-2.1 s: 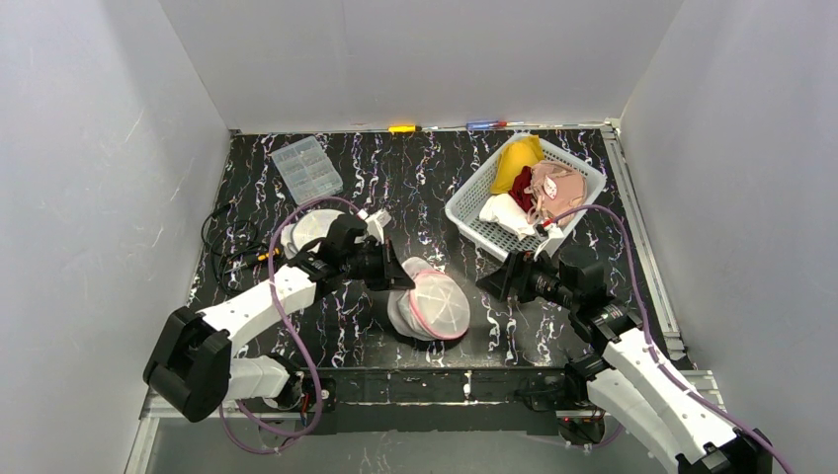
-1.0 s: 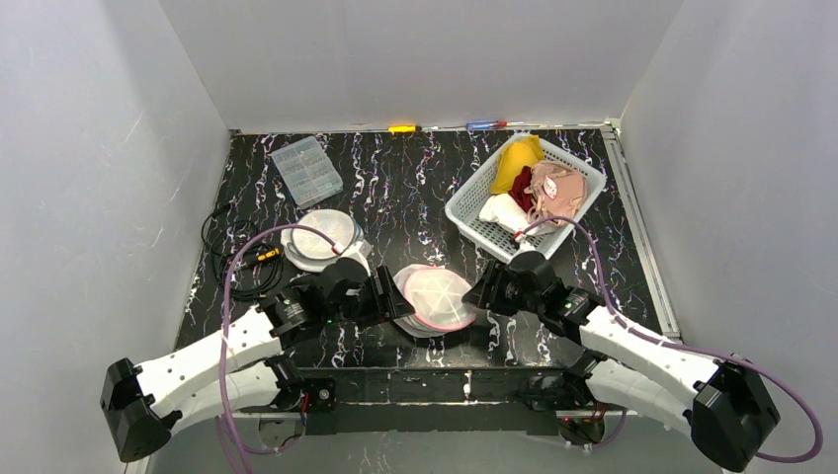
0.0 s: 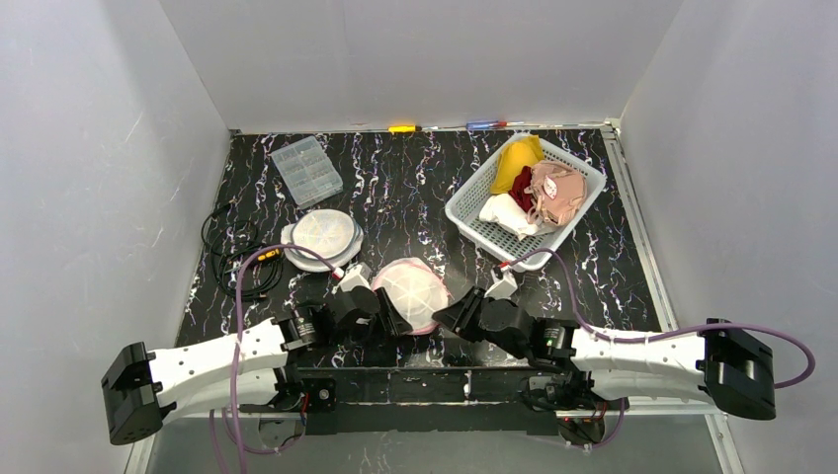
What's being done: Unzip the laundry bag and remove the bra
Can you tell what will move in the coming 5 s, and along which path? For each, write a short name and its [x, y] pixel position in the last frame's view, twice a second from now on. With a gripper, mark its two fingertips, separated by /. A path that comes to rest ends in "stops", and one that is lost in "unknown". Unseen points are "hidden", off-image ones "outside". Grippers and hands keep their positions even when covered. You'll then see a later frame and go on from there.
white mesh laundry bag with pink trim: [410, 296] [414, 294] [415, 287] [415, 281] [417, 277] [423, 274] [430, 271] [431, 272] [433, 272] [422, 281] [400, 280]
robot's left gripper: [398, 332]/[410, 327] [392, 318]/[393, 318] [384, 298]/[386, 297] [384, 299]/[386, 299] [384, 297]/[386, 296] [386, 288]/[397, 284] [390, 311]/[405, 300] [397, 304]/[410, 293] [410, 295]/[417, 289] [410, 292]/[411, 291] [402, 272]/[403, 270]
robot's right gripper: [434, 314]/[439, 316] [436, 302]/[461, 303] [445, 285]/[472, 282] [438, 279]/[456, 280] [435, 285]/[442, 284] [441, 273]/[441, 273] [453, 278]/[453, 278] [453, 285]/[453, 285] [454, 286]/[454, 286] [451, 284]/[463, 292] [456, 281]/[478, 274]

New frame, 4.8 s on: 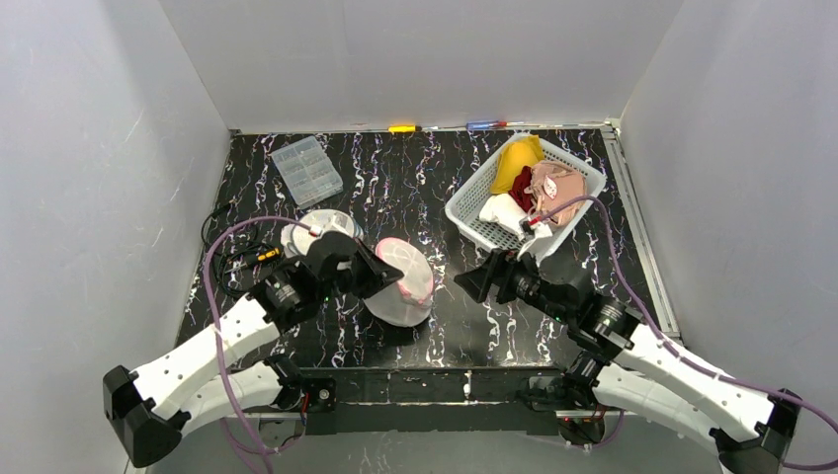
white mesh laundry bag with pink trim: [399, 282] [401, 276] [400, 268] [401, 262] [400, 262] [399, 262] [399, 261] [399, 263] [408, 279] [442, 277] [448, 275]
robot's left gripper: [401, 275]/[402, 273] [401, 266]/[402, 264] [396, 254]/[397, 253] [398, 249]/[399, 248] [397, 248]/[398, 247] [397, 248]/[397, 247] [396, 248]/[397, 247] [395, 249]/[396, 248] [400, 273]/[401, 272] [430, 270]/[432, 269] [423, 270]/[435, 264]
robot's right gripper: [456, 276]/[480, 271] [435, 284]/[448, 277] [425, 287]/[434, 282] [419, 284]/[428, 279] [417, 279]/[425, 274] [417, 278]/[422, 275] [419, 278]/[422, 276] [423, 277]/[423, 277] [443, 292]/[443, 292] [461, 302]/[461, 302] [457, 308]/[457, 308]

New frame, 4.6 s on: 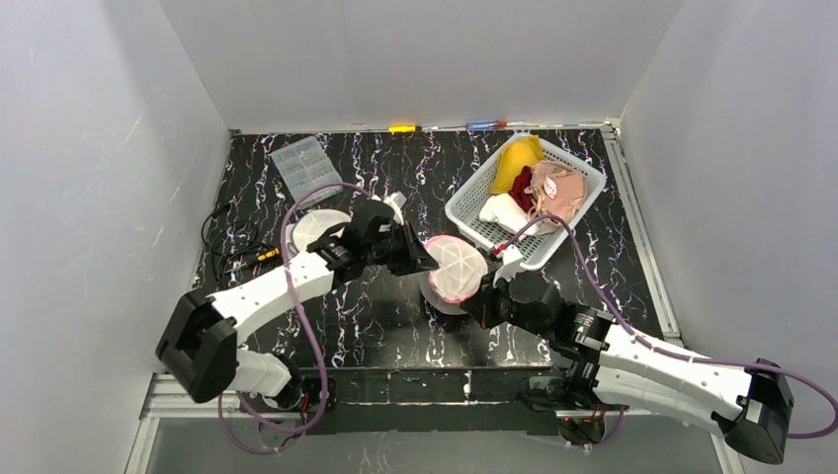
white mesh laundry bag with pink trim: [453, 274] [447, 275] [441, 276] [442, 277] [443, 277] [445, 280] [448, 281] [444, 284] [441, 278] [442, 283] [433, 288]
robot's left gripper: [435, 265]/[437, 264] [411, 279]/[428, 271] [401, 316]/[419, 303] [419, 304]/[433, 292] [424, 301]/[431, 296] [431, 297]/[433, 296] [432, 294]/[433, 293] [424, 294]/[426, 293] [430, 274]/[432, 274] [427, 281]/[433, 280] [401, 302]/[423, 296]
robot's right gripper: [461, 303]/[461, 303] [454, 307]/[454, 307] [444, 311]/[444, 311] [441, 309]/[441, 309] [442, 312]/[442, 312] [449, 313]/[449, 313] [466, 311]/[466, 311] [470, 310]/[470, 310] [463, 310]/[463, 310] [451, 313]/[451, 313] [443, 315]/[443, 315]

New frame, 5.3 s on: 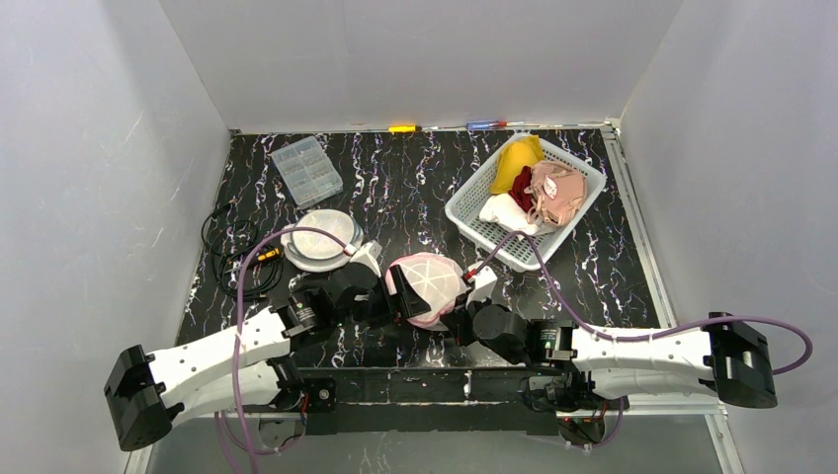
white mesh laundry bag with pink trim: [427, 291] [426, 290] [426, 289] [428, 289] [431, 288] [436, 276] [440, 272] [436, 286] stops
robot's left gripper: [405, 314]/[429, 306] [410, 315]/[431, 303] [413, 321]/[433, 306] [413, 320]/[420, 314] [412, 305]/[414, 304] [416, 284]/[418, 284] [418, 291]/[420, 291] [395, 294]/[412, 292] [404, 328]/[422, 313] [415, 319]/[432, 299] [421, 307]/[423, 305]
robot's right gripper: [441, 316]/[441, 316] [444, 312]/[444, 312] [445, 312]/[445, 312] [441, 317]/[441, 317] [453, 313]/[453, 313] [457, 306]/[457, 306] [442, 313]/[442, 313] [434, 317]/[434, 317] [431, 321]/[431, 321] stops

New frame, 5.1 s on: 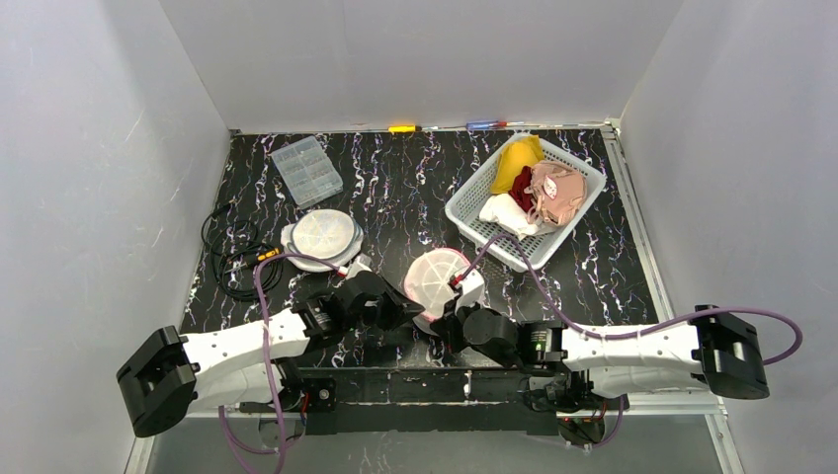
robot's left gripper: [421, 308]/[422, 306] [418, 308]/[419, 307] [419, 276]/[420, 275] [410, 296]/[415, 294] [385, 316]/[406, 306] [395, 317]/[415, 305] [409, 305]/[410, 304] [409, 303]/[410, 303] [416, 300]/[417, 300] [407, 295]/[418, 291] [393, 324]/[414, 316]
robot's right gripper: [431, 323]/[431, 323] [450, 316]/[450, 316] [439, 318]/[439, 318] [427, 324]/[427, 324] [420, 322]/[420, 322] [413, 326]/[413, 326] [414, 326]/[414, 326] [429, 324]/[429, 324] [442, 324]/[442, 324] [439, 325]/[439, 325] [423, 327]/[423, 327]

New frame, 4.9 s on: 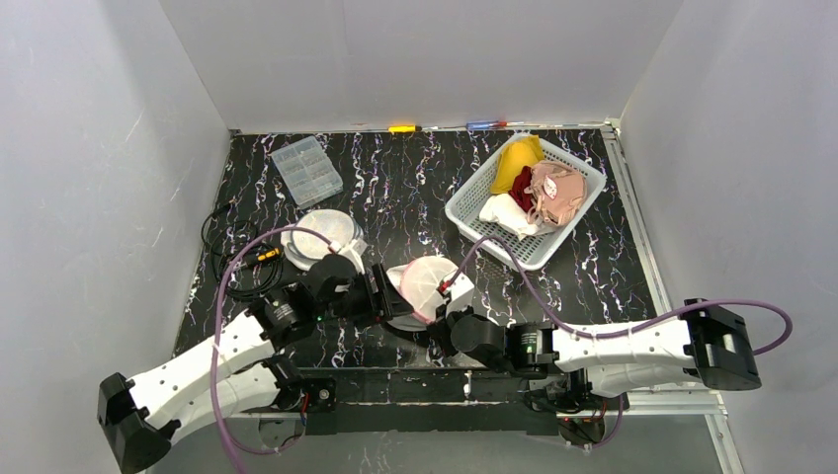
robot's left gripper: [394, 316]/[413, 309] [396, 321]/[416, 312] [408, 310]/[410, 309] [405, 305]/[406, 304] [425, 293]/[426, 293] [433, 292]/[435, 292] [405, 314]/[422, 311] [400, 336]/[424, 327] [409, 323]/[424, 316] [411, 317]/[413, 316] [407, 314]/[408, 313]

